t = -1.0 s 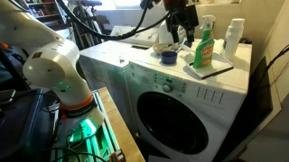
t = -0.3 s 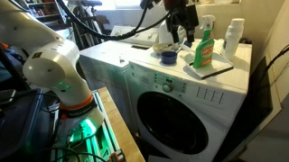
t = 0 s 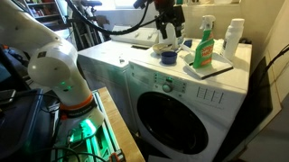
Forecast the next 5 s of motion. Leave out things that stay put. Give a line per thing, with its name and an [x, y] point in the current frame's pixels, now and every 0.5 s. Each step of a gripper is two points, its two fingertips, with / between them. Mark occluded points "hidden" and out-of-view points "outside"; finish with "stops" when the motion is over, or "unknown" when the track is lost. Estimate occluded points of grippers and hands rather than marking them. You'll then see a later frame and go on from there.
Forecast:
gripper: [179, 37]/[166, 39] [143, 30]/[132, 31] [154, 27]/[144, 26] [159, 28]/[149, 26] [165, 39]/[156, 37] [168, 44]/[161, 43] [169, 47]/[162, 46] [166, 48]/[164, 48] [164, 40]/[163, 40] [170, 40]/[168, 41] [172, 54]/[171, 54]

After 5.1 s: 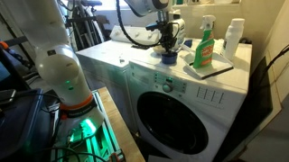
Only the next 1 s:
gripper: [170, 55]/[168, 55] [163, 55]/[161, 54] [166, 52]/[159, 51]

